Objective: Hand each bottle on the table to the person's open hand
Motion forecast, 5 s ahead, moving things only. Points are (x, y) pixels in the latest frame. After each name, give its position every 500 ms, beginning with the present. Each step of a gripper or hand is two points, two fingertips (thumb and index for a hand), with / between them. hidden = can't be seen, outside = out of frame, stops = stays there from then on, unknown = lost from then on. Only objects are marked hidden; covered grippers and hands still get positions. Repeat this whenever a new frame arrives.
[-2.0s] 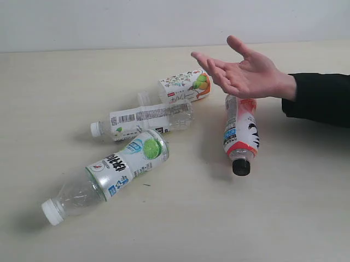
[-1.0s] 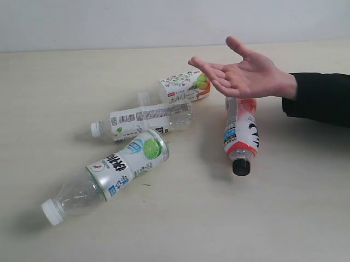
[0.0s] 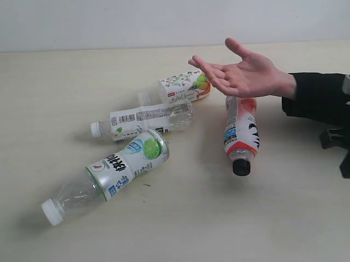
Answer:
red and white bottle with black cap: (241, 130) (241, 130) (241, 130) (241, 130) (241, 130) (244, 130) (246, 135) (250, 156) (280, 180) (285, 167) (271, 129)
person's hand: (227, 40)/(189, 62) (227, 40)/(190, 60) (227, 39)/(190, 59) (227, 40)/(191, 58) (227, 40)/(191, 58) (227, 41)/(191, 59) (227, 40)/(192, 57) (226, 41)/(193, 57) (226, 43)/(195, 57) (227, 44)/(196, 57) (229, 45)/(198, 56)
robot's right gripper: (342, 175)/outside (326, 105)/(326, 105) (297, 115)/(297, 115) (238, 128)/(267, 130) (222, 116)/(258, 117) (225, 127)/(260, 127) (230, 129)/(260, 130) (231, 157)/(263, 155) (250, 183)/(289, 181) (276, 165)/(320, 166) (272, 79)/(318, 78)

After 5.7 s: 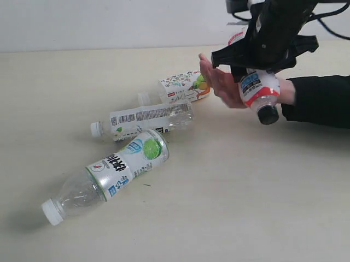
red and white bottle with black cap: (253, 75) (242, 92) (242, 93) (240, 94) (238, 96) hidden hidden hidden hidden hidden hidden
person's hand: (232, 45)/(200, 55) (234, 66)/(203, 79) (237, 70)/(205, 84) (238, 70)/(203, 80) (239, 69)/(203, 75) (269, 42)/(255, 52) (306, 8)/(320, 24) outside outside outside outside
robot's right gripper: (235, 79)/(266, 74) (224, 96)/(252, 91) (225, 97)/(254, 92) (220, 98)/(258, 91) (221, 83)/(273, 73) (316, 35)/(334, 31) outside outside outside stops

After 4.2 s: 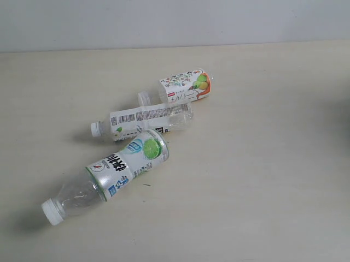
robot's right gripper: outside outside outside outside outside outside outside (257, 88)/(258, 87) (179, 130)/(187, 109) (150, 161)/(144, 119) (135, 188)/(114, 148)

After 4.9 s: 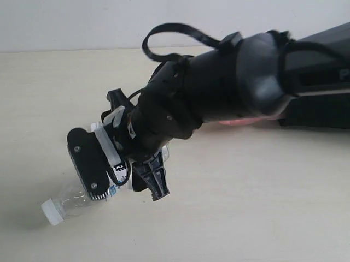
clear bottle with lime label: (109, 175) (110, 178) (111, 179) (110, 172) (139, 127) (231, 79) (241, 83) (237, 93) (236, 94) stops
person's hand: (221, 64)/(185, 82) (222, 64)/(186, 82) (222, 64)/(186, 82) (222, 64)/(186, 82) (222, 65)/(186, 82) (222, 66)/(187, 81) (225, 67)/(189, 79) (228, 66)/(191, 80) (229, 63)/(192, 79) (230, 61)/(193, 79) (229, 59)/(194, 78)
robot's right gripper: (132, 179)/(114, 138) (134, 194)/(114, 156) (131, 190)/(116, 160) (128, 186)/(118, 153) (132, 150)/(147, 114) (226, 62)/(262, 52) (219, 92)/(249, 85) (220, 100)/(248, 93) (219, 100)/(247, 92) (212, 103)/(255, 89) (215, 77)/(261, 62)

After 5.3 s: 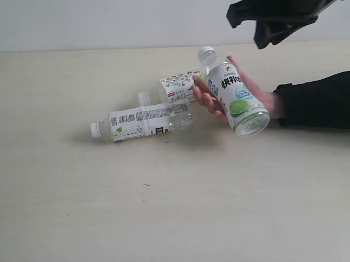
person's hand: (229, 57)/(194, 77) outside outside outside outside outside (260, 40)/(234, 60) (232, 54)/(194, 72) (229, 59)/(191, 77) stops
robot's right gripper: (257, 44)/(272, 39) (341, 69)/(341, 69) outside outside outside outside outside outside outside outside (267, 63)/(267, 63)

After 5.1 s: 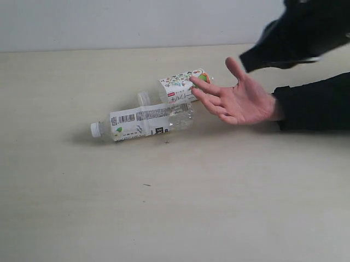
clear bottle with white barcode label: (144, 121) (144, 121) (144, 121) (143, 119) (140, 115) (159, 79) (212, 22) (268, 69) (254, 92) (245, 92) (240, 92)
person's hand: (228, 59)/(190, 79) (228, 60)/(190, 79) (227, 60)/(190, 79) (227, 61)/(189, 80) (227, 61)/(188, 81) (226, 62)/(188, 82) (226, 62)/(188, 82) (226, 62)/(188, 82) (227, 65)/(189, 82) (229, 67)/(189, 83) (230, 68)/(190, 83)
robot's right gripper: (247, 63)/(247, 63) (167, 77)/(177, 61) (150, 119)/(148, 87) (144, 135)/(139, 102) (147, 144)/(142, 116) (103, 94)/(120, 64) (180, 8)/outside (236, 67)/(272, 60) (228, 91)/(260, 84) (217, 89)/(246, 82) (215, 94)/(244, 87)

